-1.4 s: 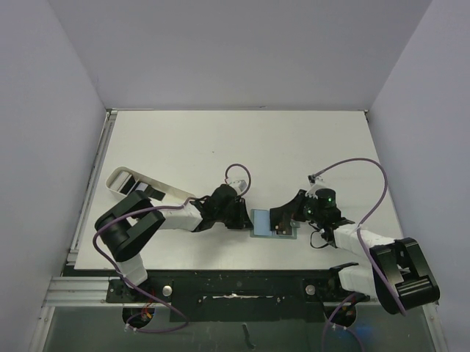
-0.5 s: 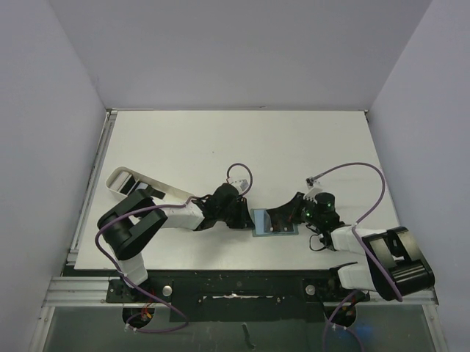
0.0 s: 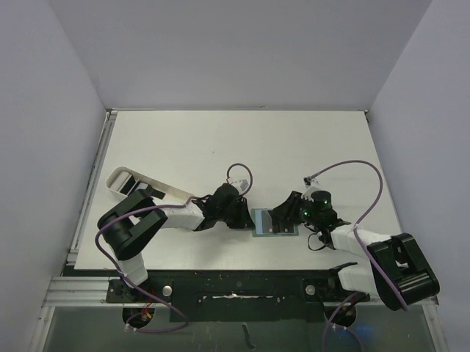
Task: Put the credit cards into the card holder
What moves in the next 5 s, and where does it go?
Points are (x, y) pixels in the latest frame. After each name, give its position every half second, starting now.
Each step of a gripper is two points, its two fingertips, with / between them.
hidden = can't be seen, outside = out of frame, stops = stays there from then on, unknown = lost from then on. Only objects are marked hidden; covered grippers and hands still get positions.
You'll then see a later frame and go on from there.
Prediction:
green card holder with blue sleeves: (275, 222) (275, 222) (275, 222) (275, 222) (275, 222) (274, 222) (274, 222) (273, 222) (269, 221) (263, 219) (263, 219)
black credit card: (270, 221) (269, 222) (267, 222) (266, 222) (265, 222) (264, 222) (264, 221) (263, 221) (261, 219) (259, 215) (265, 216)
robot's left gripper: (254, 227)/(254, 227) (255, 227)/(255, 227) (255, 227)/(255, 227) (255, 226)/(256, 226) (249, 226)/(254, 225) (254, 223)/(260, 222) (256, 224)/(260, 223) (261, 220)/(264, 219) (259, 220)/(259, 220) (253, 216)/(255, 216) (268, 215)/(271, 215)
robot's right gripper: (274, 210)/(278, 211) (270, 216)/(276, 217) (267, 216)/(272, 217) (269, 216)/(274, 218) (271, 220)/(273, 221) (271, 220)/(272, 220) (271, 220)/(271, 220) (270, 220)/(270, 220) (272, 220)/(274, 221) (279, 219)/(281, 220) (285, 217)/(288, 218)

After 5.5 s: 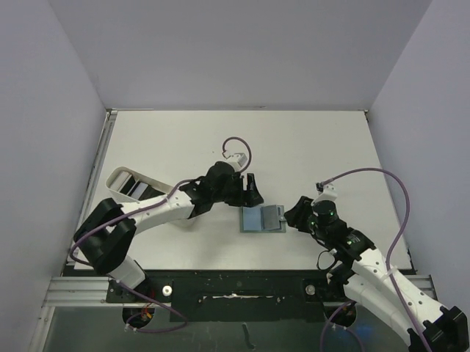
silver card with black stripe: (123, 182) (123, 182) hidden hidden hidden hidden hidden hidden hidden hidden (186, 180)
robot's left gripper: (248, 198)/(262, 200) (180, 172)/(198, 174) (137, 176)/(148, 178) (128, 180)/(138, 182) (124, 182)/(136, 186) (117, 178)/(128, 183) (118, 179)/(126, 182) (122, 178)/(123, 179) (129, 178)/(129, 178) (139, 166)/(139, 166) (176, 173)/(176, 173)
robot's right gripper: (286, 214)/(293, 216) (283, 208)/(299, 212) (284, 206)/(300, 208) (284, 206)/(300, 208) (285, 207)/(302, 209) (286, 206)/(303, 208) (287, 206)/(304, 208) (288, 206)/(305, 208) (288, 206)/(305, 208) (287, 207)/(304, 210) (284, 208)/(296, 210)

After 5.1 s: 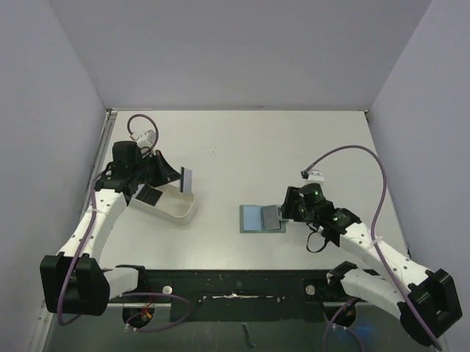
silver card with black stripe: (186, 180) (220, 191) (233, 201) (244, 213) (249, 215) (250, 219) (251, 220) (253, 221) (254, 220) (259, 220) (259, 221)
robot's left gripper: (181, 176)/(181, 176) (215, 186)/(215, 186) (230, 195)/(230, 195) (240, 207)/(240, 207) (248, 212)/(248, 212) (247, 213)/(247, 213) (246, 213)/(246, 213) (248, 216)/(248, 216) (248, 215)/(248, 215) (254, 213)/(254, 213) (254, 216)/(255, 216)
robot's right gripper: (283, 209)/(295, 210) (278, 208)/(290, 209) (273, 216)/(280, 216) (272, 220)/(277, 220) (273, 220)/(278, 220) (274, 220)/(277, 220) (273, 219)/(277, 219) (275, 219)/(279, 219) stops

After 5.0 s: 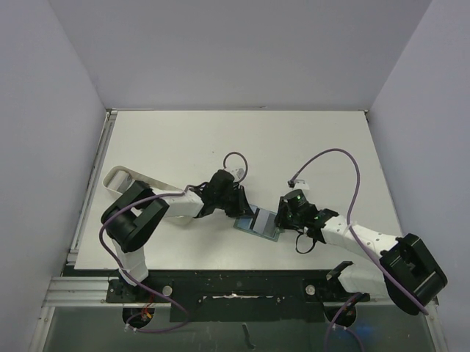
silver card with black stripe: (259, 221) (260, 221) (267, 224) (268, 224) (270, 225) stops
robot's left gripper: (254, 215)/(254, 215) (254, 216)/(257, 216) (262, 220)/(263, 220) (264, 219)/(267, 219) (264, 222)/(266, 222) (266, 223)/(271, 222) (259, 213)/(269, 214) (212, 180)/(223, 185) (131, 166)/(143, 169) (119, 179)/(129, 181) (117, 179)/(126, 182)
robot's right gripper: (276, 220)/(281, 220) (279, 222)/(283, 223) (278, 223)/(281, 224) (278, 223)/(281, 224) (279, 224)/(282, 224) (280, 222)/(282, 223) (283, 219)/(287, 219) (283, 214)/(290, 215) (280, 211)/(286, 211) stops

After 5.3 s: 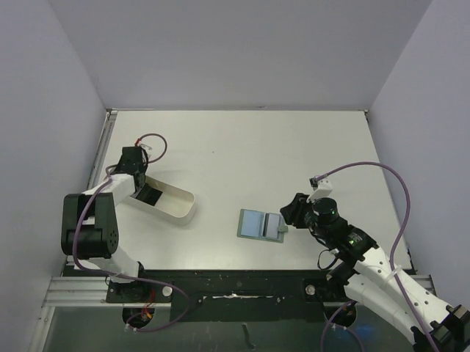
silver card with gold lettering: hidden hidden hidden hidden (147, 169) (176, 172) (207, 187) (214, 199) stops
black credit card: hidden hidden hidden hidden hidden (179, 172) (209, 187) (216, 199) stops
robot's left gripper: (118, 181)/(127, 184) (119, 180)/(123, 181) (122, 180)/(123, 180) (129, 180)/(129, 180) (136, 173)/(136, 173) (173, 171)/(173, 171) (203, 187)/(203, 187) (209, 197)/(209, 197) stops
robot's right gripper: (282, 209)/(289, 210) (285, 209)/(291, 210) (286, 209)/(293, 210) (285, 208)/(292, 208) (282, 206)/(289, 206) (273, 199)/(279, 199) (250, 195)/(257, 194) (227, 199)/(231, 196) (225, 197)/(226, 196) (224, 198)/(224, 198) (238, 199)/(238, 199)

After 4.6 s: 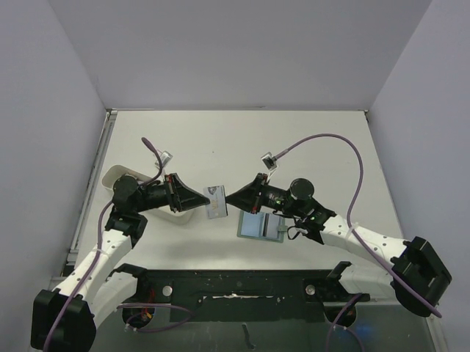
silver card with gold lettering: (215, 202) (216, 202) (216, 200) (216, 201) (216, 201) (216, 202) (215, 202) (216, 205) (215, 204) (208, 197) (158, 172)
black credit card: (217, 202) (217, 202) (217, 200) (217, 201) (217, 201) (217, 202) (217, 202) (218, 205) (220, 206) (231, 201) (247, 203)
robot's left gripper: (210, 200)/(210, 200) (210, 199)/(210, 199) (210, 197)/(210, 197) (210, 198)/(210, 198) (211, 198)/(211, 198) (211, 200)/(211, 200) (211, 200)/(211, 200) (211, 201)/(211, 201) (211, 200)/(211, 200) (204, 193)/(204, 193) (155, 170)/(155, 170)
robot's right gripper: (224, 199)/(224, 199) (240, 198)/(240, 198) (232, 203)/(235, 201) (227, 203)/(228, 202) (231, 198)/(232, 197) (227, 200)/(228, 199) (225, 201)/(226, 200) (221, 205)/(221, 205) (224, 206)/(224, 206) (235, 202)/(235, 202) (251, 204)/(251, 204)

